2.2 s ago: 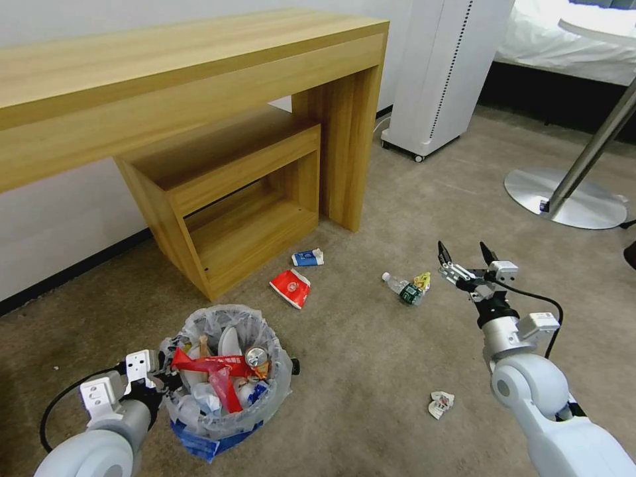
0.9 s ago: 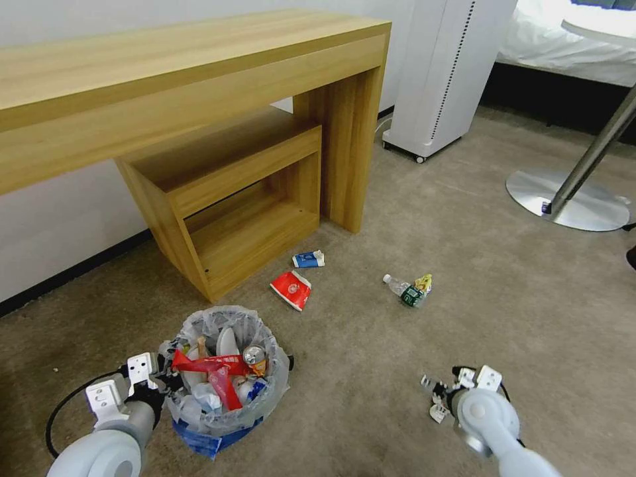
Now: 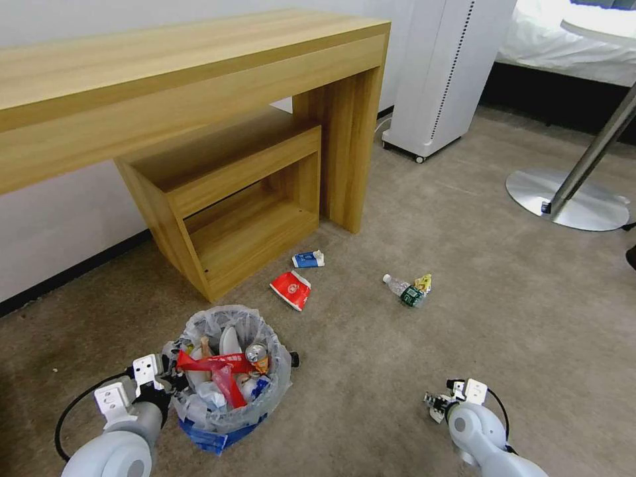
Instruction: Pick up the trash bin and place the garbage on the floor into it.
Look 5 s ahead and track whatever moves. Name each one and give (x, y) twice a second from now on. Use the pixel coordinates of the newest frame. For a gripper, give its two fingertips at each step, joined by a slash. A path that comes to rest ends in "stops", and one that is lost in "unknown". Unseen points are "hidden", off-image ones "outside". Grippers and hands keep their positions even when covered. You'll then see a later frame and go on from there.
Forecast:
blue trash bin with plastic liner: (230, 378) (234, 377) (234, 377) (235, 376) (235, 372) (232, 370) (230, 370) (230, 372) (230, 374) (229, 367) (223, 364)
crumpled white paper: (442, 407) (442, 406) (441, 400) (383, 272) (273, 281) (222, 312) hidden hidden (246, 372) (244, 366) (240, 365)
robot's right gripper: (463, 412)/(430, 396) (449, 407)/(435, 400) (439, 398)/(439, 398) (382, 276)/(382, 276) (270, 260)/(270, 260) (211, 329)/(210, 329) (226, 356)/(226, 356) (252, 347)/(232, 352) (260, 326)/(218, 337) (314, 212)/(280, 221) (493, 204)/(451, 199)

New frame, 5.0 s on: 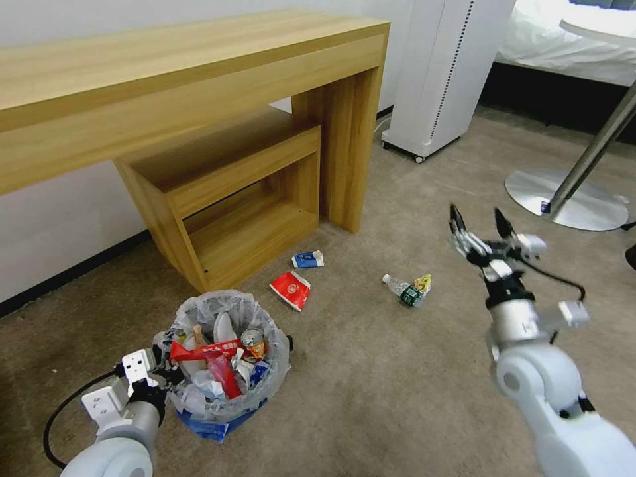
blue trash bin with plastic liner: (223, 364) (221, 367) (217, 372) (210, 376) stops
crumpled white paper: (240, 365) (239, 370) (235, 374) (229, 377) stops
flattened red paper cup: (291, 289) (291, 289) (291, 289) (291, 290) (291, 296) (292, 306) (291, 319) (291, 329) stops
clear plastic bottle with green label: (404, 291) (404, 291) (404, 291) (404, 292) (406, 298) (410, 308) (414, 321) (417, 331) stops
robot's left gripper: (176, 352)/(176, 352) (175, 356)/(175, 356) (170, 358)/(170, 358) (163, 361)/(163, 361) stops
robot's right gripper: (493, 204)/(451, 199) (521, 263)/(473, 253) (527, 270)/(478, 260) (525, 267)/(476, 257) (522, 267)/(474, 257) (520, 266)/(472, 257) (520, 265)/(472, 256) (519, 264)/(471, 256) (514, 264)/(466, 256) (505, 262)/(459, 256) (492, 260)/(447, 257)

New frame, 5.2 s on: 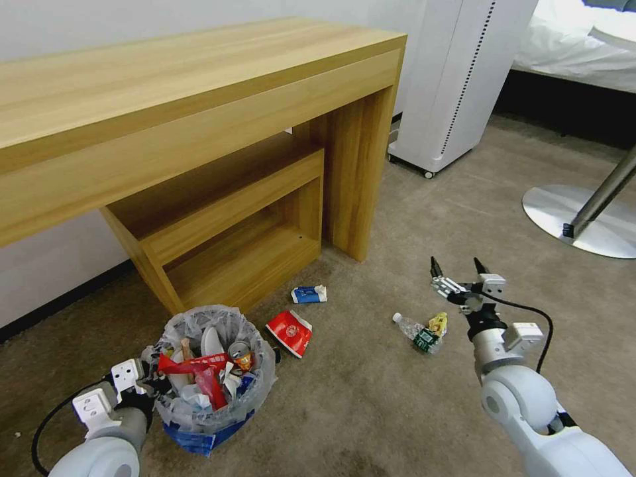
blue trash bin with plastic liner: (211, 379) (211, 378) (213, 377) (220, 373) (221, 369) (223, 366) (224, 364) (224, 363) (225, 361) (232, 357) (237, 354)
crumpled white paper: (230, 380) (230, 379) (232, 377) (237, 374) (239, 371) (241, 367) (241, 365) (241, 364) (242, 362) (250, 357) (254, 355)
flattened red paper cup: (290, 332) (290, 332) (290, 332) (290, 332) (290, 332) (293, 333) (301, 319) (311, 301) (310, 289) (263, 295) (225, 317)
robot's left gripper: (164, 366)/(164, 366) (164, 369)/(164, 369) (169, 366)/(169, 365) (175, 363)/(175, 363) (175, 359)/(175, 359) (178, 356)/(178, 356) (181, 353)/(181, 353) (180, 352)/(180, 352) (180, 352)/(180, 352) (188, 349)/(188, 348) (194, 343)/(194, 343)
robot's right gripper: (480, 260)/(437, 258) (415, 274)/(380, 267) (352, 299)/(319, 297) (336, 303)/(306, 311) (332, 308)/(304, 320) (321, 308)/(299, 322) (305, 320)/(288, 331) (310, 326)/(307, 327) (334, 279)/(334, 279) (296, 256)/(296, 256) (241, 310)/(240, 310)

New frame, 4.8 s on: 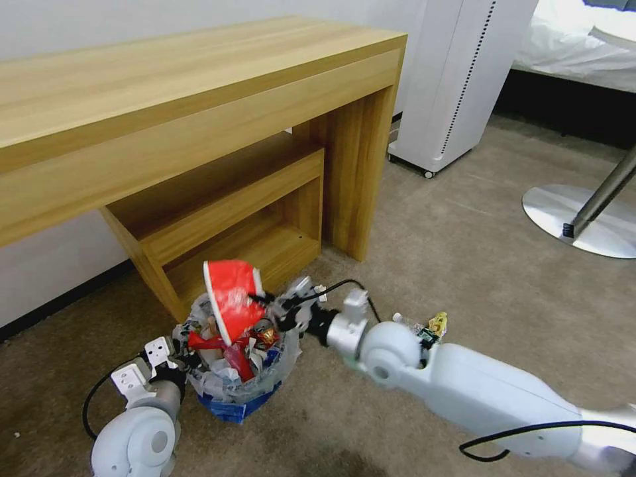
blue trash bin with plastic liner: (237, 355) (235, 353) (235, 353) (236, 354) (234, 354) (231, 354) (225, 355) (219, 355) (216, 359) (208, 365) (204, 370)
flattened red paper cup: (235, 299) (228, 326) (233, 337) (237, 344) (236, 346) (235, 347) (230, 349) (226, 350) (223, 354) (216, 360) (212, 364)
clear plastic bottle with green label: (417, 334) (417, 334) (417, 334) (417, 334) (417, 334) (417, 334) (417, 334) (417, 334) (407, 331) (396, 327) (396, 334)
robot's left gripper: (194, 343)/(194, 343) (192, 343)/(192, 343) (190, 343)/(190, 343) (194, 345)/(194, 344) (193, 345)/(193, 345) (186, 344)/(186, 344) (178, 346)/(179, 346) (174, 343)/(174, 343) (171, 348)/(171, 348) (165, 353)/(166, 353) (157, 360)/(157, 360)
robot's right gripper: (252, 289)/(252, 289) (240, 318)/(239, 318) (246, 336)/(246, 336) (260, 326)/(244, 338) (265, 283)/(234, 310) (365, 208)/(333, 214) (482, 203)/(444, 198) (521, 228)/(477, 221) (516, 239)/(471, 232) stops

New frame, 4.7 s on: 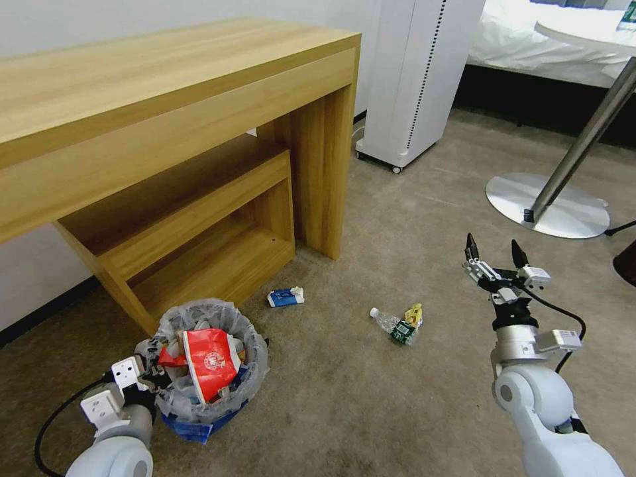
blue trash bin with plastic liner: (204, 369) (204, 371) (205, 372) (209, 378) (221, 390) (234, 398) (234, 403) (232, 404) (232, 402) stops
flattened red paper cup: (212, 363) (212, 364) (212, 366) (216, 371) (228, 382) (239, 390) (239, 394) (236, 395) (236, 392) stops
clear plastic bottle with green label: (395, 327) (397, 339) (399, 351) (400, 357) stops
robot's left gripper: (161, 356)/(161, 356) (154, 362)/(154, 361) (155, 362)/(155, 362) (157, 363)/(157, 363) (176, 374)/(176, 374) (185, 380)/(185, 380) stops
robot's right gripper: (516, 242)/(472, 235) (515, 245)/(471, 239) (513, 246)/(469, 241) (505, 247)/(462, 242) (502, 245)/(459, 242) (492, 245)/(450, 246) (493, 249)/(451, 250) (492, 250)/(450, 250) (482, 253)/(441, 254) (471, 273)/(434, 269) (457, 297)/(420, 293)

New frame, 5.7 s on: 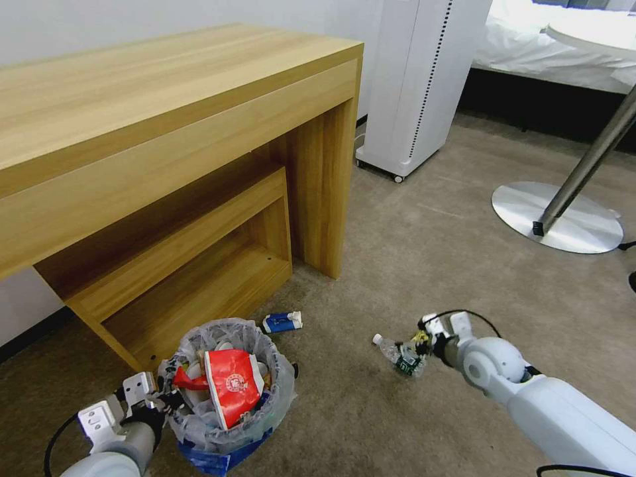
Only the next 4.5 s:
blue trash bin with plastic liner: (229, 396) (228, 392) (228, 392) (230, 391) (231, 389) (232, 386) stops
flattened red paper cup: (234, 386) (234, 382) (234, 382) (236, 382) (237, 380) stops
clear plastic bottle with green label: (400, 357) (400, 357) (400, 357) (402, 355) (368, 344) (311, 327) (253, 311) (245, 352) (245, 366) (242, 368)
robot's left gripper: (179, 381)/(180, 381) (179, 380)/(179, 380) (181, 380)/(181, 380) (183, 380)/(183, 380) (184, 378)/(184, 378) stops
robot's right gripper: (427, 333)/(395, 341) (427, 344)/(399, 360) (423, 350)/(398, 366) (419, 355)/(400, 367) (405, 345)/(400, 348) (357, 307)/(357, 307) (278, 312)/(278, 312) (254, 364)/(254, 364) (260, 360)/(249, 371) (262, 334)/(234, 365)

